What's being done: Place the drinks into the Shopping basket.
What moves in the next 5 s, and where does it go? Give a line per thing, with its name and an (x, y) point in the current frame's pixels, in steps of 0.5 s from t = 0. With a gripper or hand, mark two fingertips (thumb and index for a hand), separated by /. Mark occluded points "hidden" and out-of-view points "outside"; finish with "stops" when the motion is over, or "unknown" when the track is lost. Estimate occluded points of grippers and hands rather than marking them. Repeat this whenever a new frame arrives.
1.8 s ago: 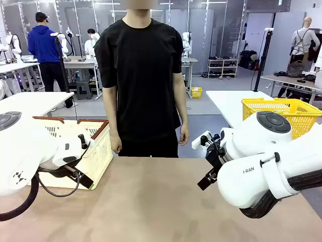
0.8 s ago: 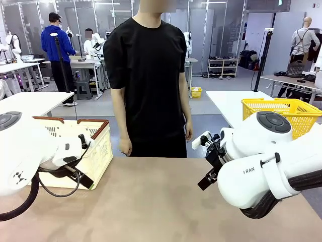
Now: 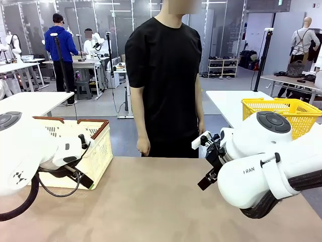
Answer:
hand on the left: (148, 153)/(146, 156) (157, 151)/(154, 154) (160, 151)/(157, 154) (158, 152)/(155, 156) (157, 153)/(154, 157) (158, 153)/(156, 157) (185, 141)/(183, 145) (235, 115)/(235, 120) (251, 106)/(253, 111) (258, 97)/(261, 98) (212, 121)/(208, 118)
hand on the right: (199, 135)/(201, 139) (206, 131)/(208, 136) outside (209, 33)/(203, 29) (208, 76)/(206, 76) (207, 133)/(209, 137) (203, 131)/(204, 135) outside outside outside (202, 135)/(202, 140)
robot's left gripper: (91, 185)/(75, 174) (99, 175)/(82, 165) (109, 162)/(87, 155) (114, 162)/(92, 153) (106, 161)/(84, 154) (74, 172)/(50, 169) (63, 183)/(39, 181) stops
robot's right gripper: (218, 172)/(201, 186) (207, 162)/(189, 177) (192, 148)/(167, 162) (191, 147)/(166, 161) (203, 150)/(178, 163) (237, 167)/(210, 171) (239, 181)/(211, 180) stops

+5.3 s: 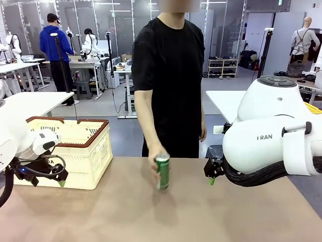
green drink can: (163, 171) (154, 187) stops
green drink can: hidden hidden hidden hidden hidden hidden hidden hidden hidden (258, 85) (224, 106)
hand on the left: (168, 160)/(158, 177) (160, 178)/(149, 194) (170, 160)/(161, 163) (168, 153)/(165, 157) (160, 154)/(157, 158) (154, 154)/(151, 158) (150, 156)/(146, 160) (149, 156)/(146, 161) (150, 155)/(147, 160) (151, 154)/(149, 158) (165, 143)/(167, 149)
hand on the right: (200, 138)/(201, 142) (198, 132)/(198, 135) (204, 133)/(204, 137) (206, 135)/(207, 139) (208, 137)/(210, 141) (207, 131)/(207, 136) (222, 106)/(224, 110) (244, 101)/(249, 105) (259, 101)/(265, 104) (255, 88)/(263, 87) (223, 99)/(230, 102)
robot's left gripper: (62, 183)/(38, 182) (62, 183)/(38, 182) (62, 183)/(38, 182) (75, 175)/(52, 172) (93, 164)/(76, 154) (105, 166)/(94, 150) (105, 165)/(95, 149) (124, 167)/(124, 147) (144, 168)/(149, 151) (146, 165)/(152, 149) (151, 169)/(157, 153)

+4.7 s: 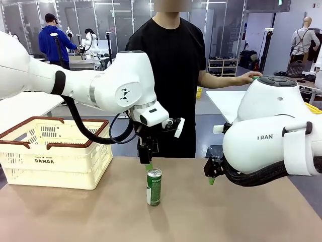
green drink can: (154, 187) (154, 187) (154, 187) (154, 187) (154, 187) (154, 188) (153, 184) (133, 158) (108, 127) (80, 111) (72, 109)
green drink can: (258, 85) (201, 119) (181, 128) hidden hidden hidden hidden hidden hidden hidden hidden
hand on the left: (151, 153)/(150, 157) (175, 137)/(178, 143) (172, 128)/(175, 135) (144, 146)/(141, 153) (130, 155)/(125, 161) (127, 156)/(123, 161) (126, 155)/(122, 160) (128, 155)/(124, 160) (131, 154)/(126, 160) stops
hand on the right: (253, 80)/(262, 76) (203, 112)/(209, 119) (184, 122)/(187, 132) (186, 135)/(188, 141) (186, 141)/(188, 146) (180, 140)/(182, 145) (180, 139)/(182, 143) (181, 140)/(183, 144) (183, 141)/(185, 146) stops
robot's left gripper: (150, 167)/(156, 150) (149, 170)/(155, 154) (151, 180)/(156, 164) (152, 186)/(156, 170) (154, 188)/(157, 174) (155, 185)/(156, 180) (154, 183)/(156, 174) (142, 160)/(144, 152) (110, 124)/(112, 116) (80, 107)/(79, 100) (72, 107)/(72, 100)

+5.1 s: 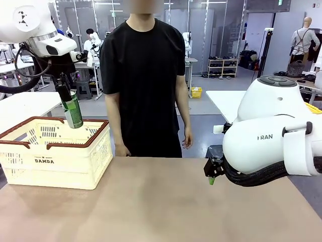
green drink can: (72, 109) (70, 111) (58, 122) (53, 131) (50, 146) (47, 157) (47, 165) (50, 165) (52, 167) stops
hand on the left: (131, 154)/(126, 160) (130, 154)/(125, 160) (130, 154)/(125, 160) (129, 155)/(124, 160) (128, 155)/(123, 160) (127, 155)/(123, 160) (129, 156)/(124, 161) (129, 156)/(124, 161) (128, 155)/(123, 160) (128, 155)/(123, 160) (141, 147)/(139, 153)
hand on the right: (183, 144)/(185, 148) (182, 143)/(184, 148) (182, 143)/(184, 148) (180, 142)/(182, 147) (177, 142)/(179, 147) (176, 141)/(178, 146) (177, 139)/(179, 144) (178, 140)/(180, 145) (178, 141)/(180, 146) (179, 142)/(181, 147) (179, 137)/(183, 142)
robot's left gripper: (73, 107)/(73, 100) (72, 109)/(71, 102) (62, 118)/(58, 114) (58, 126)/(51, 124) (56, 142)/(49, 141) (52, 149)/(44, 147) (51, 156)/(43, 154) (54, 155)/(46, 154) (59, 156)/(46, 154) (59, 155)/(45, 153) (58, 147)/(44, 145)

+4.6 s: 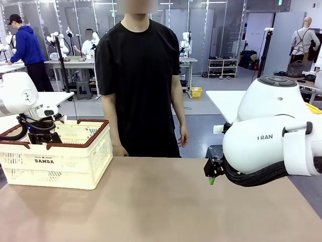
green drink can: hidden hidden hidden (180, 130) (195, 133) (217, 151) (245, 187) (255, 204) stops
hand on the left: (128, 155)/(123, 160) (144, 144)/(143, 151) (161, 134)/(164, 141) (176, 126)/(183, 134) (192, 130)/(197, 136) (215, 144)/(219, 153) (244, 178)/(242, 189) (246, 187)/(237, 195) (197, 149)/(193, 154) (174, 155)/(170, 159) (162, 155)/(159, 160)
hand on the right: (179, 142)/(181, 147) (179, 135)/(183, 141) (179, 128)/(186, 135) (182, 123)/(191, 131) (196, 127)/(203, 134) (205, 133)/(207, 137) (202, 131)/(203, 135) outside (219, 124)/(222, 127) (257, 104)/(263, 106) (266, 106)/(275, 106)
robot's left gripper: (58, 153)/(45, 151) (58, 145)/(44, 143) (58, 142)/(44, 139) (58, 143)/(45, 140) (55, 137)/(42, 133) (45, 120)/(38, 111) (23, 144)/(29, 131) (18, 168)/(29, 152) stops
robot's right gripper: (239, 182)/(211, 182) (239, 182)/(211, 182) (239, 182)/(211, 182) (239, 182)/(211, 182) (239, 182)/(211, 182) (239, 182)/(211, 182) (239, 182)/(211, 182) (239, 182)/(211, 182) (239, 182)/(212, 182) (253, 172)/(232, 183) (272, 177)/(256, 191)

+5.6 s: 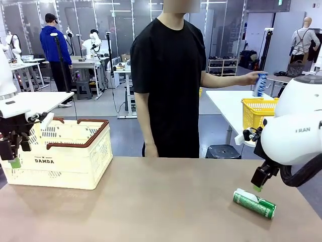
green drink can: (255, 204) (255, 204) (255, 204) (255, 204) (256, 202) (257, 200) (254, 195) (252, 190) (245, 179) (223, 170) (191, 177)
blue drink can: (260, 85) (222, 97) (187, 117) (160, 144) hidden hidden hidden hidden hidden hidden hidden
hand on the left: (157, 156)/(153, 161) (169, 146)/(165, 153) (179, 113)/(188, 126) (166, 145)/(161, 150) (147, 150)/(142, 156) (128, 156)/(124, 161) (130, 155)/(126, 161) (131, 155)/(127, 160) stops
hand on the right: (257, 80)/(267, 74) (216, 94)/(232, 91) (184, 112)/(194, 120) (182, 135)/(184, 139) (178, 134)/(180, 139) (174, 134)/(176, 139) (175, 134)/(176, 138) (175, 133)/(177, 137) (177, 133)/(179, 138) (179, 134)/(181, 138) (180, 133)/(181, 138)
robot's right gripper: (273, 174)/(258, 189) (270, 187)/(255, 201) (266, 193)/(252, 206) (263, 193)/(251, 207) (262, 196)/(251, 209) (259, 198)/(251, 207) (256, 202)/(254, 205) (257, 196)/(249, 204) (249, 177)/(238, 183) (231, 164)/(219, 171) (194, 175)/(182, 182)

